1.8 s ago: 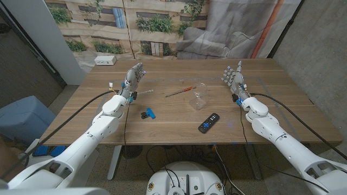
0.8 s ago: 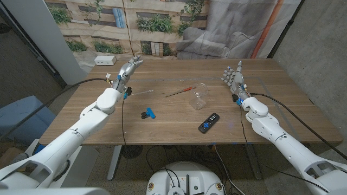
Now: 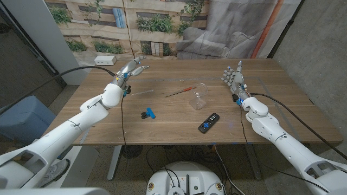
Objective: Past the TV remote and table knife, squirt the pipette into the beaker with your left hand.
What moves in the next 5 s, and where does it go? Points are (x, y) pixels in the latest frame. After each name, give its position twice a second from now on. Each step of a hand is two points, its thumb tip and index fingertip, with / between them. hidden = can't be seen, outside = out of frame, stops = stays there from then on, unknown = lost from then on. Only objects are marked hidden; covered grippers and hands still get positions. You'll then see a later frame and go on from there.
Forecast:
left robot hand: (149, 67)/(146, 57) (148, 71)/(146, 61) (147, 75)/(147, 65) (146, 79)/(148, 69) (146, 80)/(148, 70) (146, 81)/(148, 72) (146, 82)/(148, 73) (147, 83)/(150, 75) (148, 84)/(150, 78) (149, 86)/(151, 81) (149, 89)/(151, 83)

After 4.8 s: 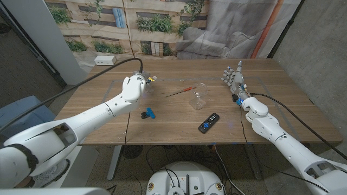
left robot hand: (149, 88)/(151, 82) (149, 90)/(151, 85) (150, 92)/(151, 87) (150, 93)/(151, 89) stops

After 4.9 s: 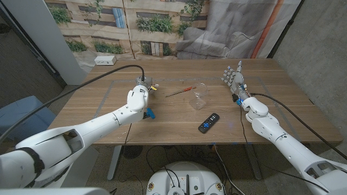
clear plastic pipette: hidden hidden hidden hidden (145, 81) (147, 80) (151, 78) (156, 76) (160, 74) (165, 72) (172, 70)
left robot hand: (151, 92)/(152, 90) (151, 91)/(152, 89) (151, 88)/(152, 86) (151, 83)/(152, 81) (152, 79)/(153, 76) (154, 76)/(155, 74) (158, 74)/(159, 71) (162, 71)/(163, 68) (166, 68)/(167, 65) (170, 65)/(170, 62) (175, 63)/(176, 60)

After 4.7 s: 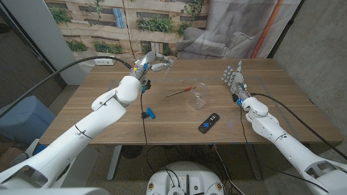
clear plastic pipette: (168, 71) (175, 70) (182, 68) (188, 68) (193, 70) (198, 71) (201, 72) (205, 75) (207, 79) (208, 81) (207, 83)
left robot hand: (171, 64)/(172, 61) (177, 63)/(178, 60) (184, 61)/(185, 58) (190, 61)/(191, 57) (195, 62)/(196, 59) (200, 63)/(201, 60) (204, 64)/(205, 60) (208, 67)/(209, 64) (211, 71)/(212, 68) (211, 74)/(212, 71) (210, 76)/(211, 73)

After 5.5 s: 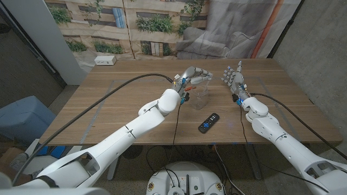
clear plastic pipette: (207, 85) (203, 86) (202, 86) (201, 87) stops
left robot hand: (210, 78)/(211, 75) (207, 79)/(208, 75) (204, 79)/(205, 76) (203, 80)/(204, 76) stops

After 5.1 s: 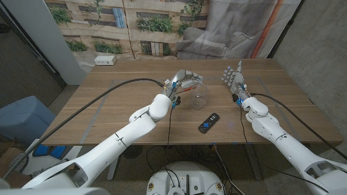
clear plastic pipette: (199, 88) (199, 88) (199, 88) (198, 85) (198, 80) (198, 75) (195, 70) (190, 67) (185, 66) (182, 67) (179, 69)
left robot hand: (201, 81)/(202, 78) (201, 81)/(202, 77) (201, 81)/(202, 77) (201, 78)/(202, 75) (201, 73)/(202, 70) (201, 68)/(202, 64) (198, 63)/(199, 59) (192, 59)/(194, 55) (187, 59)/(188, 55) (183, 60)/(184, 57) (181, 62)/(181, 58)

